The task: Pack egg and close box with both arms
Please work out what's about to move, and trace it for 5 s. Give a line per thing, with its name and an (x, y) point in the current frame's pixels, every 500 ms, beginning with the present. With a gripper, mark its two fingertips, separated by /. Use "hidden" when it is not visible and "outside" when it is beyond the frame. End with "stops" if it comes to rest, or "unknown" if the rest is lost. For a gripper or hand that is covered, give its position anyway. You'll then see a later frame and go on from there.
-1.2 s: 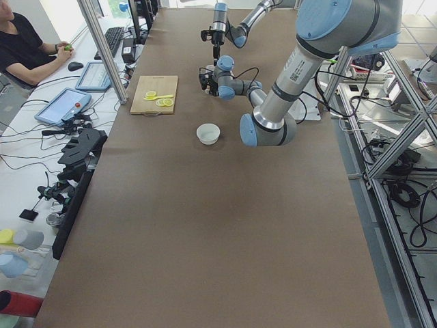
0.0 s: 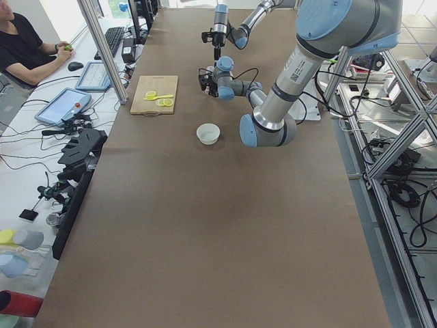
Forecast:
robot's left gripper: (210, 94)/(210, 94) (210, 94)/(210, 94) (210, 94)/(210, 94) (209, 94)/(209, 94) (208, 94)/(208, 94) (208, 95)/(208, 95) (206, 97)/(206, 97) (204, 97)/(204, 97) (204, 96)/(204, 96) (197, 97)/(197, 95) (178, 110)/(174, 96)
robot's right gripper: (215, 70)/(216, 70) (215, 70)/(216, 71) (215, 71)/(216, 72) (216, 72)/(216, 73) (217, 74)/(217, 74) (217, 75)/(217, 75) (217, 76)/(217, 77) (218, 81)/(218, 82) (217, 79)/(220, 83) (218, 77)/(220, 82) (222, 63)/(224, 68)

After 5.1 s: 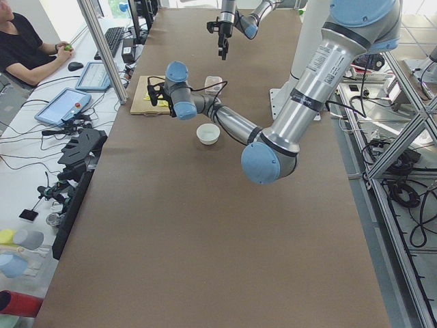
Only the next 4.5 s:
metal stick with green handle: (81, 33) (80, 30) (78, 27) (76, 26) (75, 25) (73, 25) (72, 24) (71, 24) (68, 24) (63, 23)
robot's left gripper: (173, 114)/(168, 98) (160, 152)/(157, 132) (166, 197)/(168, 176) (181, 227)/(186, 204) (182, 238)/(188, 215) (185, 229)/(190, 205) (183, 231)/(189, 207) (184, 235)/(190, 211) stops
robot's right gripper: (220, 59)/(223, 63) (210, 45)/(211, 44) (213, 31)/(210, 24) (219, 16)/(215, 9) (222, 7)/(220, 2) stops

